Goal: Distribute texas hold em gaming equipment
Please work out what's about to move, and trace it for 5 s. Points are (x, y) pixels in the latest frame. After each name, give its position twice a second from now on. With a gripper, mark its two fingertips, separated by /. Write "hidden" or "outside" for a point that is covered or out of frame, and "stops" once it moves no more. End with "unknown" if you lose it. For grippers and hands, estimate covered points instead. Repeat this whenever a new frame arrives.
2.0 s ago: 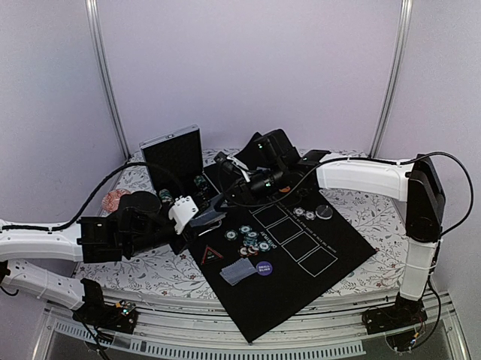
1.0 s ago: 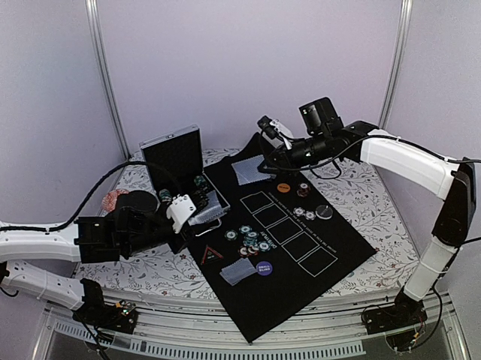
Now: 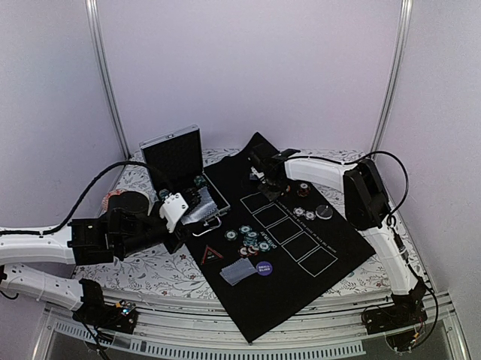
right gripper: (268, 198)/(271, 200) (260, 201)/(264, 202) (262, 191)/(271, 193) (270, 175)/(279, 181) (269, 179)/(278, 184) (265, 188)/(274, 192) (262, 195)/(271, 198) (250, 186)/(254, 194) (222, 174)/(218, 190) (208, 193)/(206, 206) (207, 200)/(208, 205)

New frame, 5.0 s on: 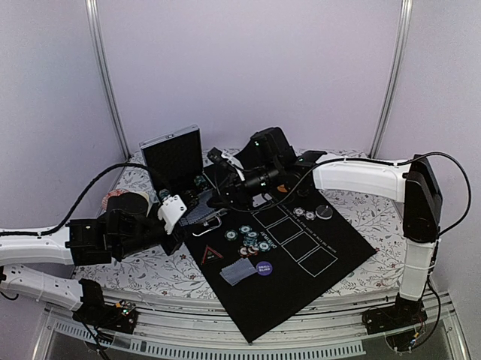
red ten playing card: (199, 207) (200, 206) (205, 202) (210, 196) (219, 182) (255, 166) (292, 186) hidden (269, 215) stops
right gripper: (207, 201)/(208, 205) (211, 200)/(211, 204) (216, 197)/(217, 200) (221, 191)/(222, 194) (231, 179)/(233, 182) (266, 166)/(268, 169) (294, 194)/(297, 196) (277, 213)/(281, 215) (265, 220)/(274, 221) (266, 205)/(278, 208) (254, 189)/(261, 197)

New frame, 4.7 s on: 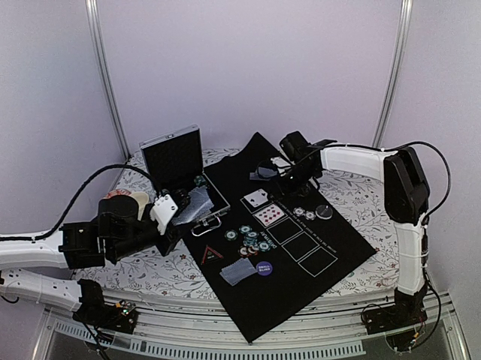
red eight playing card: (193, 205) (195, 207) (197, 209) (198, 208) (203, 205) (219, 182) (280, 182) hidden (292, 229) stops
right gripper: (269, 194)/(281, 199) (240, 185)/(244, 196) (214, 186)/(213, 201) (208, 196)/(209, 199) (212, 196)/(213, 199) (232, 173)/(234, 176) (287, 177)/(288, 180) (301, 208)/(304, 210) (288, 228)/(292, 229) (277, 228)/(285, 230) (274, 227)/(287, 229)

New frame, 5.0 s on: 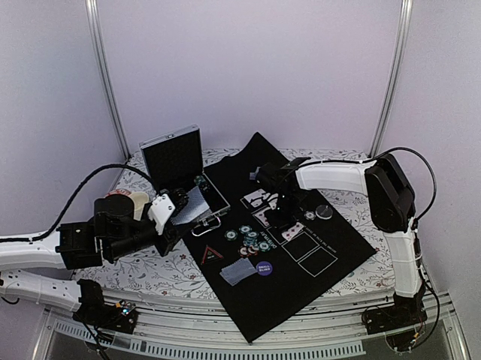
right gripper: (274, 227)/(287, 229) (281, 216)/(293, 218) (299, 214)/(308, 214) (302, 217)/(310, 217) (297, 218)/(305, 219) (289, 209)/(299, 212) (231, 249)/(243, 253) (212, 251)/(224, 262) (210, 253)/(220, 263) stops

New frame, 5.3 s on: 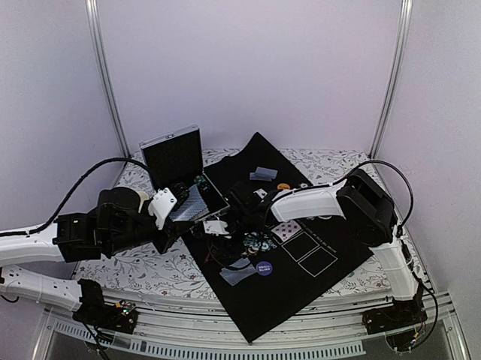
blue-backed card deck: (188, 205) (188, 205) (190, 205) (190, 205) (190, 205) (190, 205) (190, 205) (190, 205) (190, 205) (195, 210) (203, 215)
blue-backed playing card: (188, 204) (188, 204) (190, 204) (190, 205) (190, 205) (190, 205) (190, 205) (190, 205) (190, 205) (195, 209) (203, 214)
red and black triangular marker: (213, 254) (223, 246) (274, 208) (309, 182) (297, 180) (284, 196) (285, 199) stops
left gripper: (182, 193)/(189, 222) (182, 192)/(190, 222) (184, 193)/(192, 222) (185, 193)/(192, 223) (185, 193)/(192, 223) (185, 193)/(192, 223) (185, 193)/(192, 223) (185, 193)/(192, 223) (185, 193)/(192, 223) (191, 198)/(197, 227) (198, 202)/(204, 230)
right gripper: (213, 250)/(220, 259) (223, 241)/(230, 251) (271, 206)/(278, 213) (305, 180)/(312, 185) (293, 177)/(300, 183) (279, 193)/(288, 200) (280, 196)/(289, 202) (277, 195)/(289, 205) (274, 188)/(287, 198) (267, 163)/(269, 177) (243, 158)/(235, 180)

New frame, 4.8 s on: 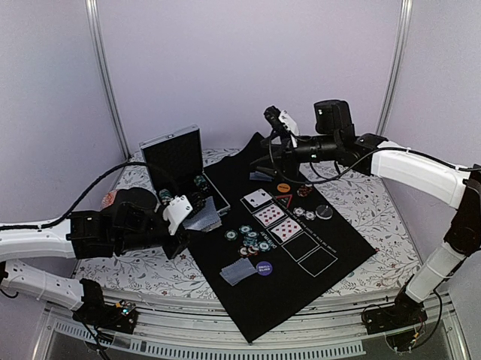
blue-backed card deck: (201, 216) (205, 215) (205, 213) (202, 210) stops
blue-backed playing card: (201, 214) (205, 213) (205, 211) (207, 208) (211, 205) (217, 202) (244, 183) (298, 217) (301, 252) (301, 249) (301, 246)
left gripper: (198, 203)/(203, 231) (199, 201)/(206, 230) (197, 198)/(206, 228) (195, 196)/(203, 226) (195, 196)/(203, 226) stops
right gripper: (261, 142)/(251, 164) (222, 177)/(217, 200) (216, 190)/(208, 209) (212, 200)/(212, 207) (216, 200)/(217, 203) (221, 197)/(223, 200) (251, 179)/(253, 182) (302, 213)/(305, 216) (305, 246)/(309, 249) (304, 243)/(308, 245) (304, 240)/(308, 242)

